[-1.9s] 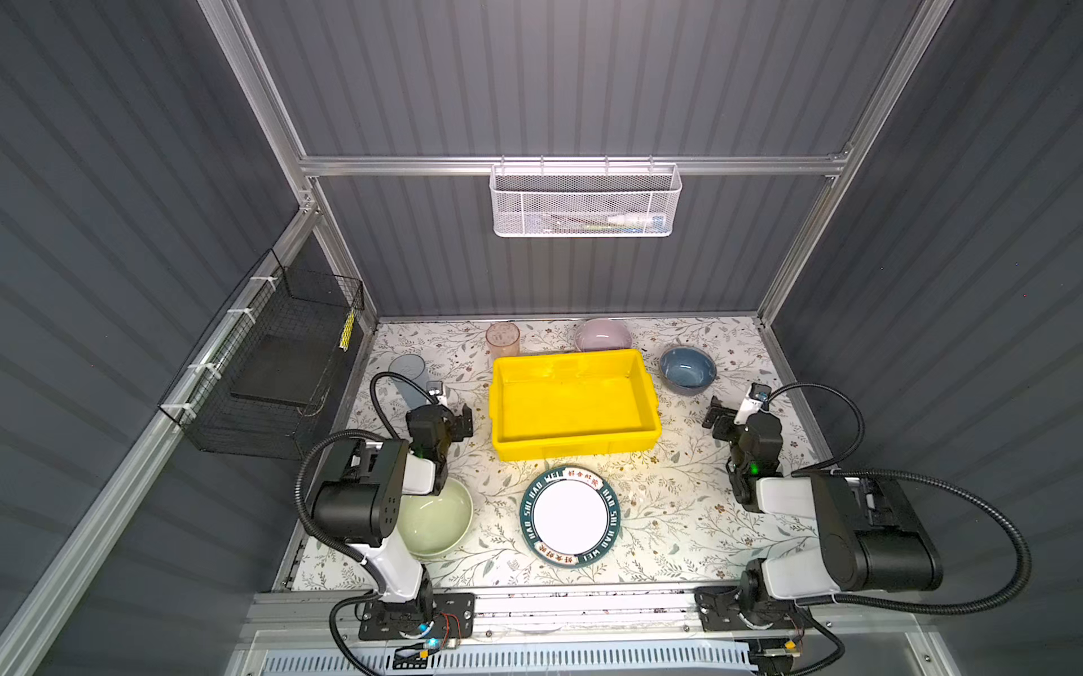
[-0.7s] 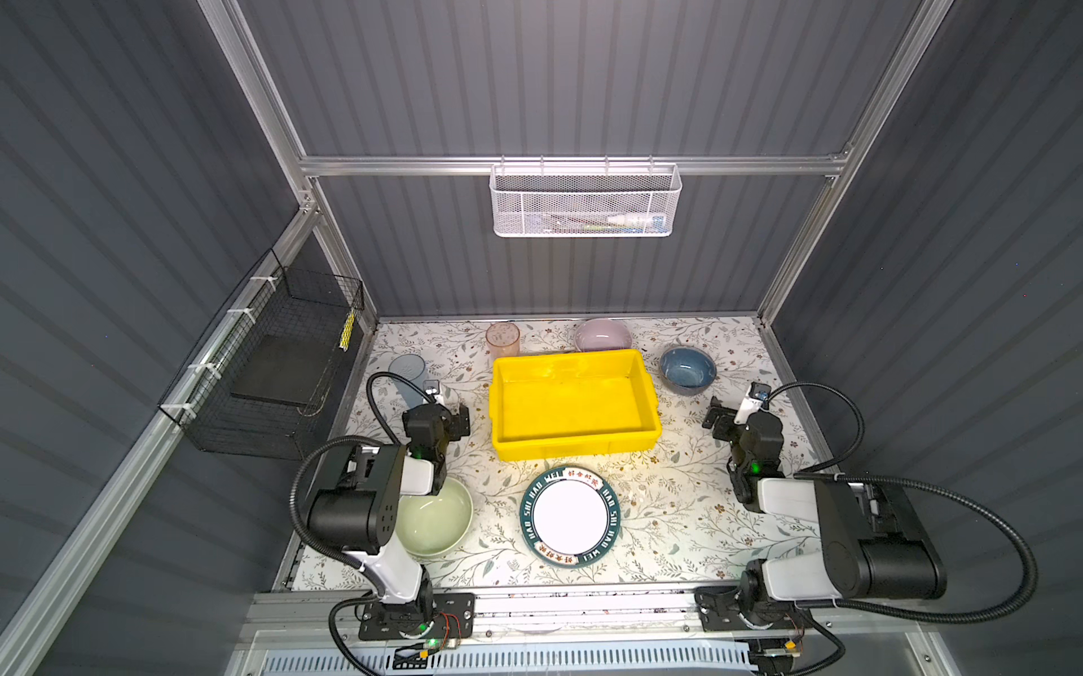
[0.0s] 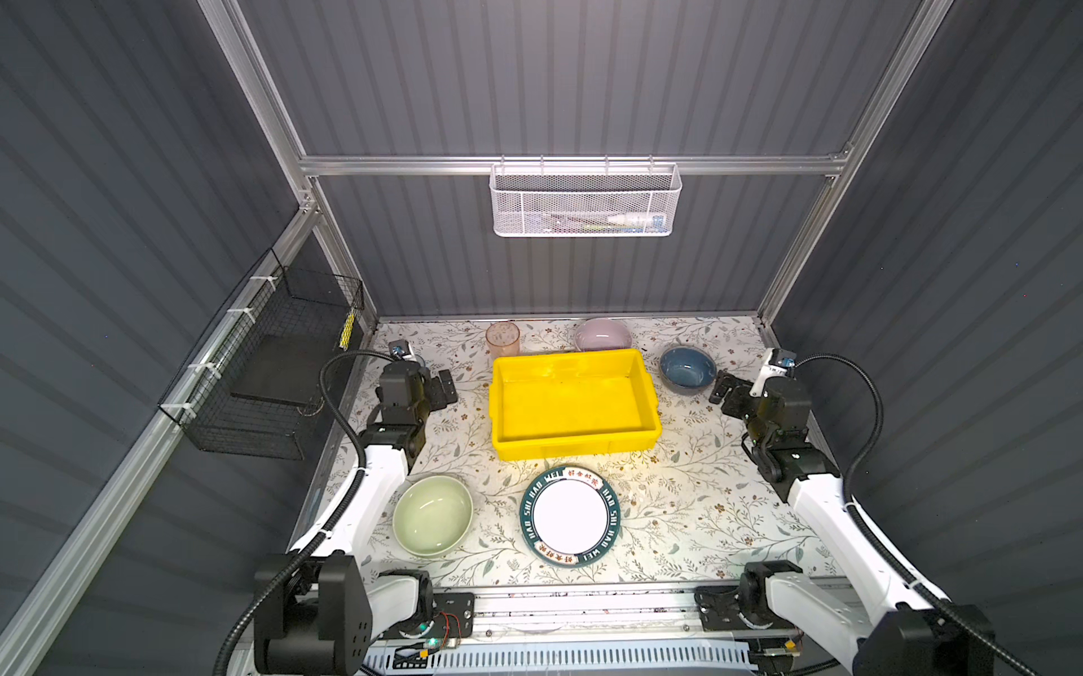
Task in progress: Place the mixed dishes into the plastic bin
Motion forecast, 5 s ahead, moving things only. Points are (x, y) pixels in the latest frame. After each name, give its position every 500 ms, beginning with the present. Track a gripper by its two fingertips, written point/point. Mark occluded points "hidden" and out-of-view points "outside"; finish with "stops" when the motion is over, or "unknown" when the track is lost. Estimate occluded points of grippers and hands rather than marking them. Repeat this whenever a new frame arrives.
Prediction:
green-rimmed white plate: (570, 515) (570, 515) (570, 515) (570, 515) (570, 515) (570, 515) (570, 515) (570, 513) (574, 511) (576, 509) (577, 495)
robot's left gripper: (401, 385)/(444, 374) (461, 419)/(496, 414) (478, 480)/(502, 473) (505, 501)/(525, 499) (512, 506)/(525, 505) (520, 506)/(527, 505) (523, 506)/(527, 506) (523, 506)/(527, 506) (528, 502)/(531, 502) (524, 501)/(536, 501) (505, 472)/(526, 471)
robot's right gripper: (721, 372)/(764, 384) (672, 417)/(707, 420) (651, 471)/(668, 473) (634, 490)/(645, 493) (619, 494)/(627, 497) (613, 499)/(621, 502) (610, 500)/(616, 502) (607, 497)/(612, 499) (604, 496)/(607, 498) (610, 503)/(611, 503) (611, 485)/(612, 485)

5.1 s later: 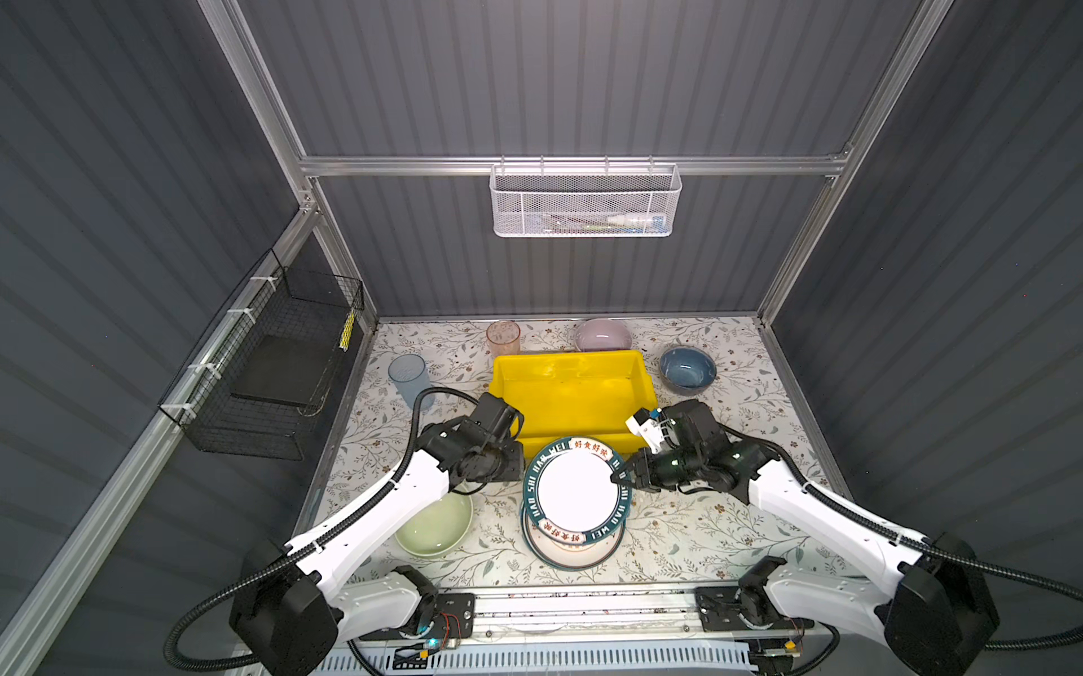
green-rimmed white plate: (577, 490) (572, 431) (563, 380) (549, 398) (542, 408) stops
robot's left gripper: (501, 467)/(523, 465) (476, 426)/(495, 421) (483, 425)/(495, 422) (491, 427)/(498, 425) (494, 427)/(500, 425) (494, 426)/(500, 425) (494, 427)/(501, 426) (492, 426)/(502, 424) (484, 428)/(506, 424) (500, 442)/(522, 441) (518, 489)/(535, 490)
robot's right gripper: (611, 477)/(612, 477) (606, 420)/(608, 421) (591, 373)/(593, 373) (576, 390)/(577, 390) (565, 397)/(568, 399) (560, 400)/(573, 404) (561, 398)/(580, 402) (561, 404)/(583, 409) (566, 396)/(591, 399) (588, 400)/(612, 401) (616, 473)/(636, 471)

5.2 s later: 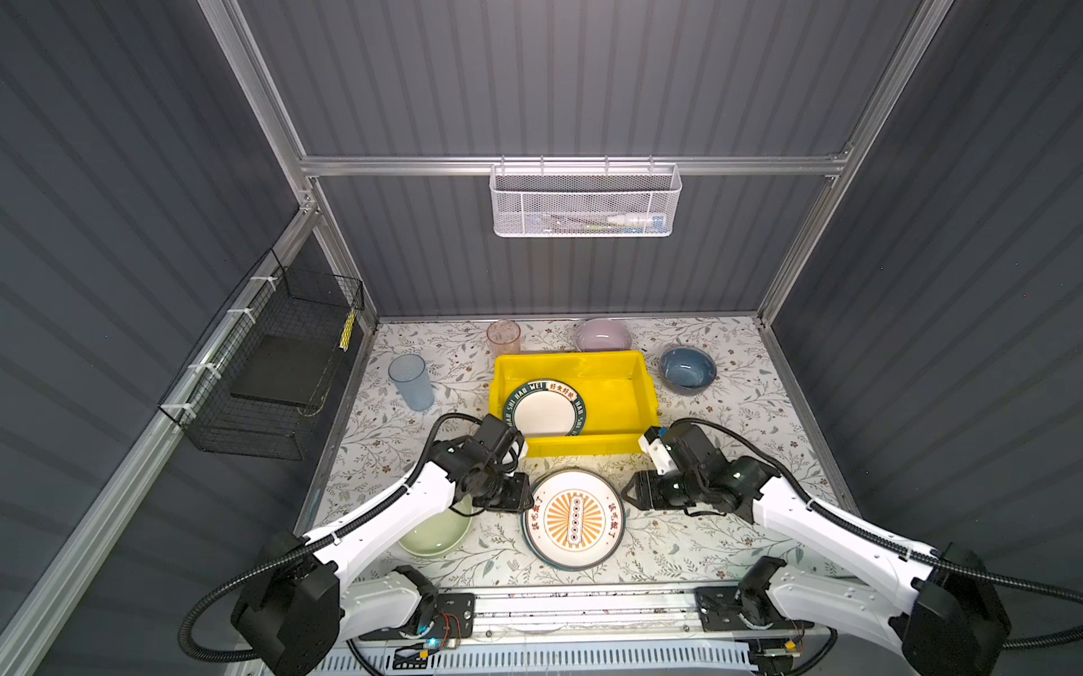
orange sunburst plate: (574, 517) (574, 517) (579, 517) (583, 517) (591, 517) (597, 508) (588, 463) (579, 418) (569, 384) (553, 397) (546, 404)
robot's left gripper: (519, 504)/(533, 505) (524, 516)/(537, 517) (529, 518)/(541, 518) (537, 517)/(548, 518) (545, 516)/(557, 517) (539, 486)/(560, 488) (493, 444)/(515, 441) (484, 431)/(500, 429) (488, 427)/(500, 426) stops
robot's right gripper: (620, 492)/(638, 492) (614, 501)/(631, 503) (610, 505)/(626, 508) (610, 506)/(622, 509) (623, 510)/(626, 511) (635, 503)/(637, 504) (639, 460)/(640, 460) (621, 394)/(623, 394) (599, 379)/(601, 380) (585, 391)/(586, 392) (573, 399)/(575, 400)

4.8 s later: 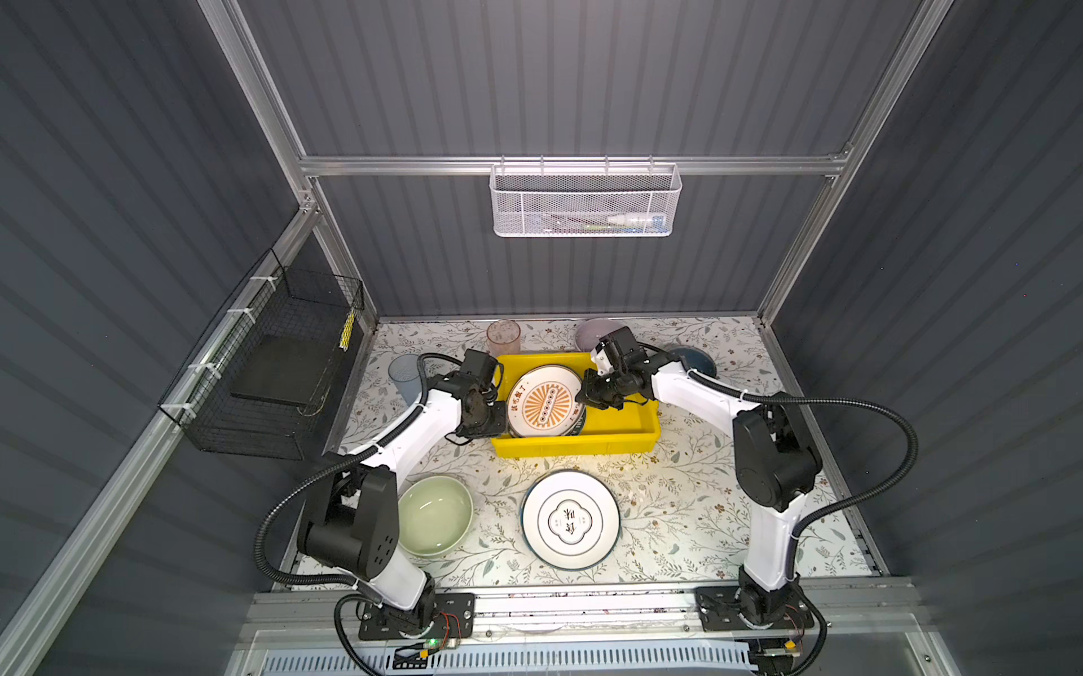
robot's left gripper: (492, 430)/(501, 429) (493, 430)/(501, 429) (494, 430)/(501, 430) (494, 431)/(502, 430) (494, 431)/(504, 430) (487, 427)/(510, 426) (493, 429)/(518, 430) (512, 478)/(531, 481) (516, 503)/(529, 504) (522, 511)/(530, 511) (531, 510)/(535, 511)
robot's right gripper: (576, 396)/(577, 397) (569, 398)/(577, 401) (568, 401)/(584, 405) (564, 408)/(584, 411) (563, 408)/(585, 412) (580, 387)/(605, 390) (591, 403)/(615, 406) (615, 453)/(635, 454) (621, 496)/(638, 498) (611, 500)/(626, 502) (605, 506)/(617, 508)

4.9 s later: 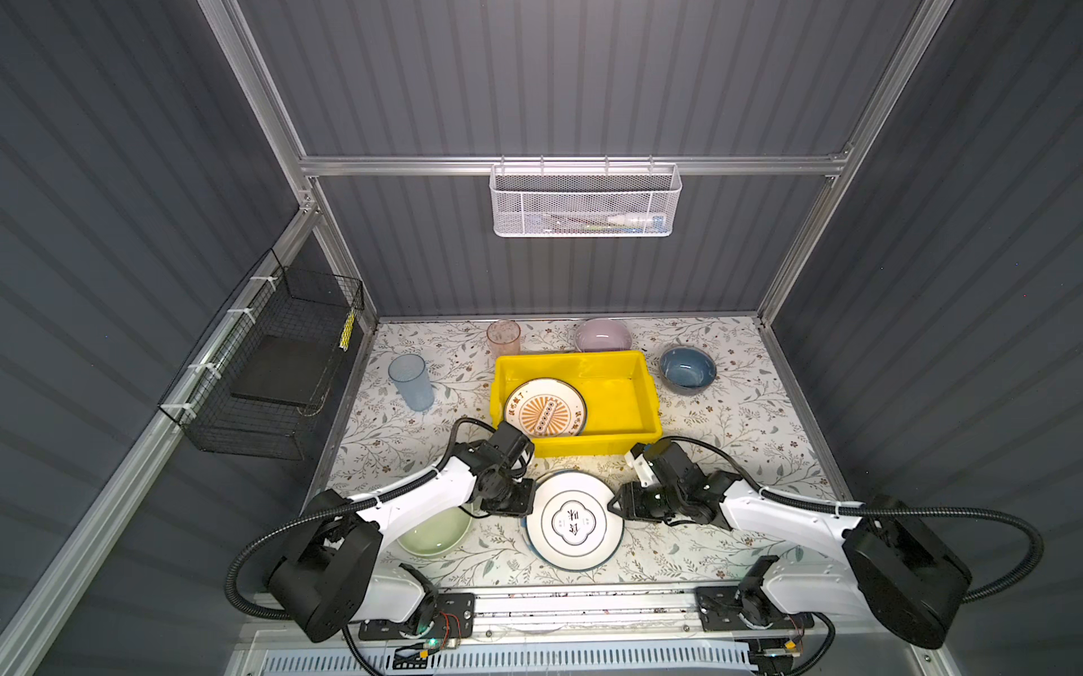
white plate with black characters: (574, 521) (585, 524) (587, 521) (598, 523) (605, 513) (602, 482) (584, 418) (567, 389) (555, 394) (548, 398) (544, 403)
robot's left gripper: (528, 512)/(532, 512) (540, 510)/(544, 510) (539, 510)/(546, 510) (527, 483)/(544, 485) (509, 462)/(535, 465) (484, 434)/(512, 433) (480, 431)/(504, 430) (486, 428)/(507, 427) (492, 434)/(507, 433) stops
robot's right gripper: (606, 504)/(619, 506) (606, 505)/(614, 507) (614, 499)/(615, 499) (624, 499)/(625, 499) (633, 491)/(634, 491) (628, 458)/(629, 457) (615, 397)/(616, 397) (594, 371)/(595, 371) (582, 375)/(583, 375) (571, 383)/(572, 384) (562, 387)/(569, 388)

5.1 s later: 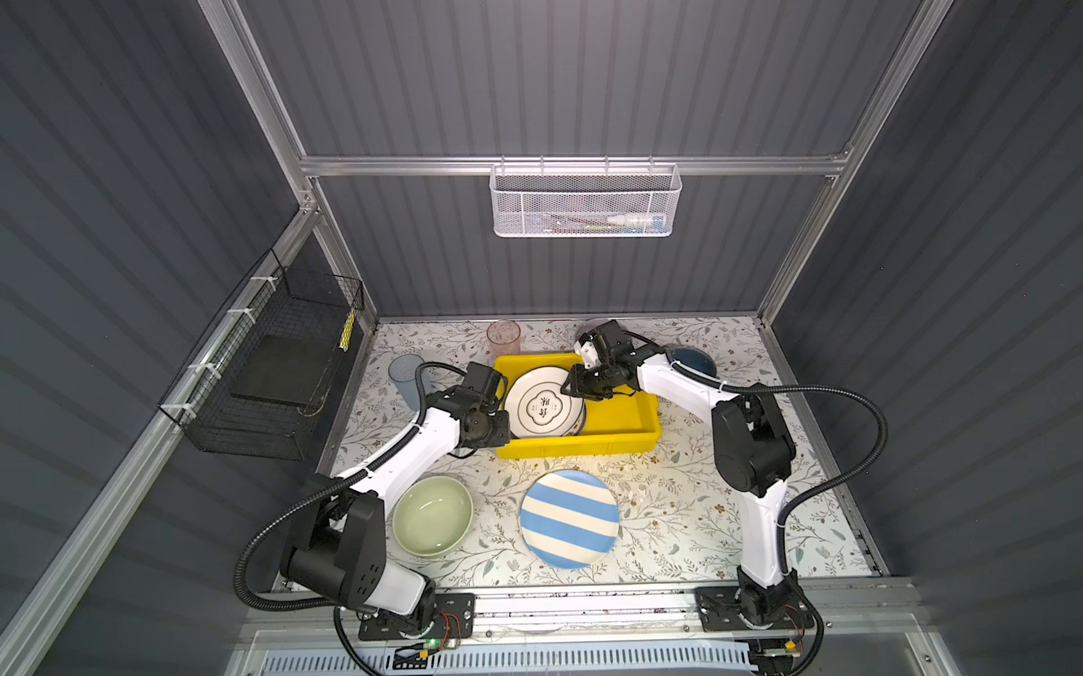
robot's left gripper: (493, 437)/(504, 436) (493, 437)/(504, 436) (493, 437)/(505, 436) (493, 437)/(506, 436) (485, 436)/(507, 434) (491, 442)/(510, 441) (508, 482)/(524, 483) (514, 503)/(525, 503) (520, 506)/(530, 506) stops
robot's right gripper: (561, 389)/(571, 390) (564, 391)/(583, 392) (562, 397)/(583, 398) (560, 399)/(583, 400) (574, 381)/(600, 381) (602, 406)/(628, 405) (624, 455)/(649, 452) (623, 490)/(646, 489) (617, 490)/(639, 490) (613, 494)/(633, 495) (609, 501)/(624, 501)

